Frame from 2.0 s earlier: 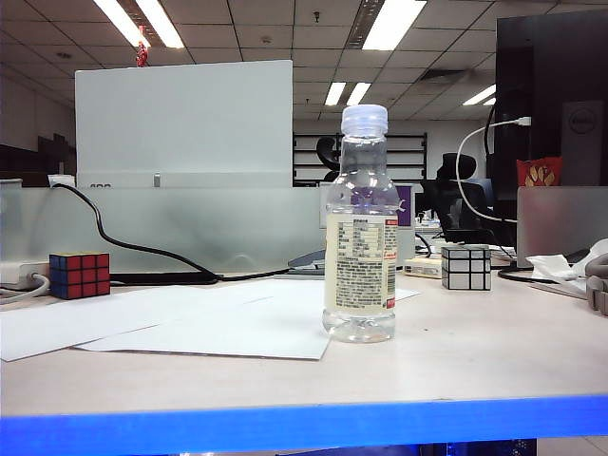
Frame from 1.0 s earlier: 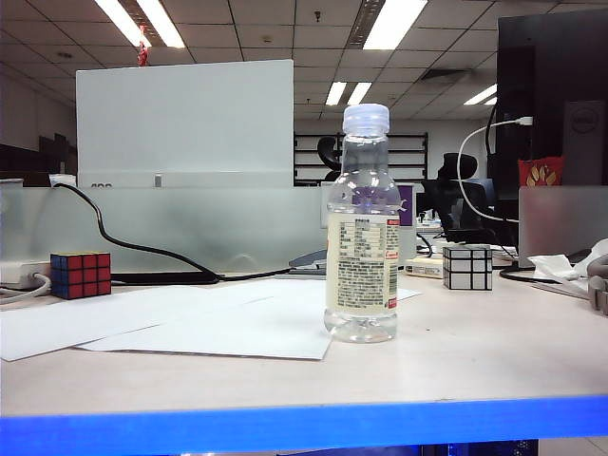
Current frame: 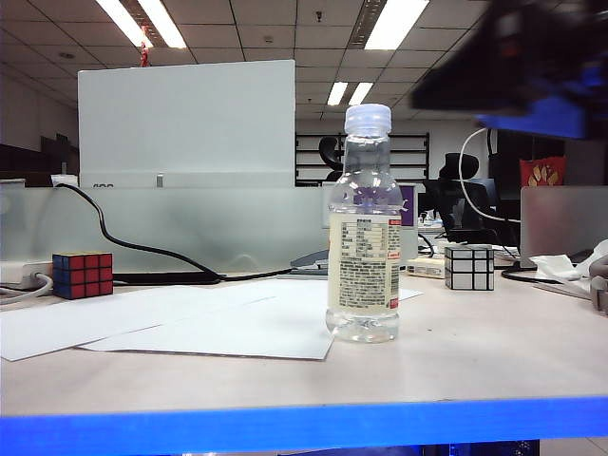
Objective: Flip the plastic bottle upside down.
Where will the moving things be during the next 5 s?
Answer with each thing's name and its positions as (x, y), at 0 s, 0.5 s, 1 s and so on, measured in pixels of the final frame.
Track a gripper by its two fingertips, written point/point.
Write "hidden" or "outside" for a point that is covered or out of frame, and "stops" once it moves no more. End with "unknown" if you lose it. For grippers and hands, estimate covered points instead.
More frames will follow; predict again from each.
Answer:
clear plastic bottle: (363, 230) (365, 230) (367, 229) (342, 187) hidden hidden hidden hidden hidden hidden hidden
robot's right gripper: (415, 90)/(489, 111) (327, 125)/(394, 138) (335, 170)/(394, 175) (351, 140)/(378, 152) outside outside outside stops

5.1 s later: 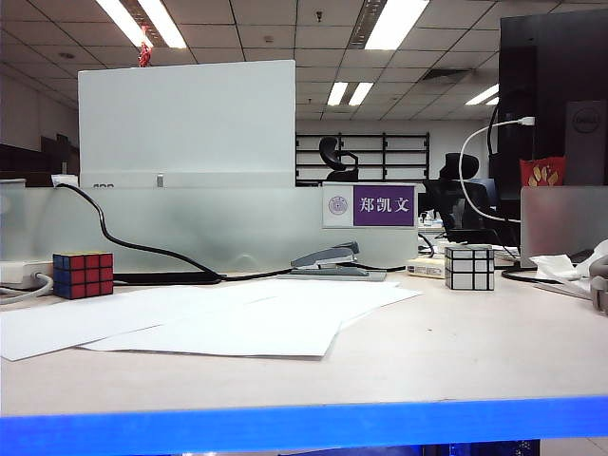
clear plastic bottle: hidden hidden hidden hidden hidden hidden hidden (204, 46) (250, 136) (267, 179) (272, 203)
robot's left gripper: outside outside outside outside outside outside outside outside (274, 105)/(292, 100) (282, 128)/(300, 125) (284, 148)/(301, 145)

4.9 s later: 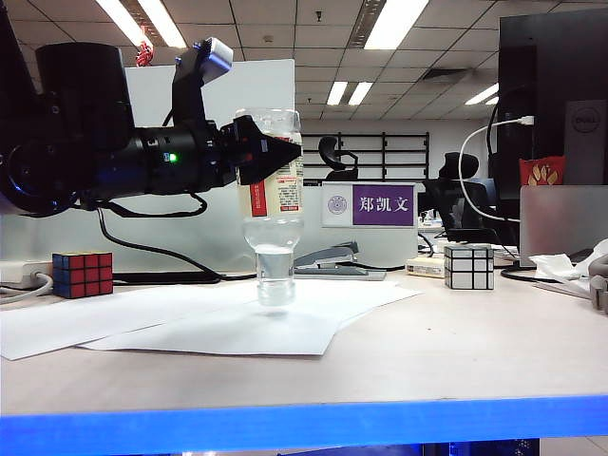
clear plastic bottle: (272, 199) (274, 211) (276, 211) stops
robot's left gripper: (284, 148)/(302, 146) (285, 161)/(303, 159) (278, 162)/(313, 157) (276, 163)/(317, 155) (268, 95)/(309, 81) outside outside outside outside outside outside
robot's right gripper: outside outside outside outside outside outside outside outside (515, 45)/(518, 47) (515, 56)/(518, 58) (515, 59)/(518, 61)

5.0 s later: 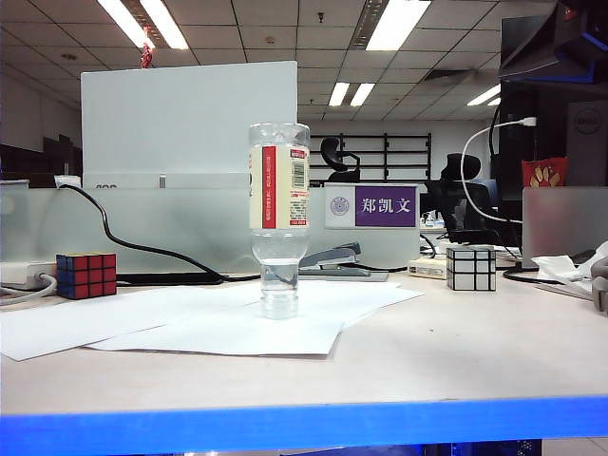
robot's right gripper: (515, 59)/(518, 61) (515, 59)/(518, 61) (515, 59)/(518, 61) (515, 59)/(518, 61) (515, 59)/(518, 61) (515, 59)/(518, 61) outside/(581, 1) outside outside outside outside

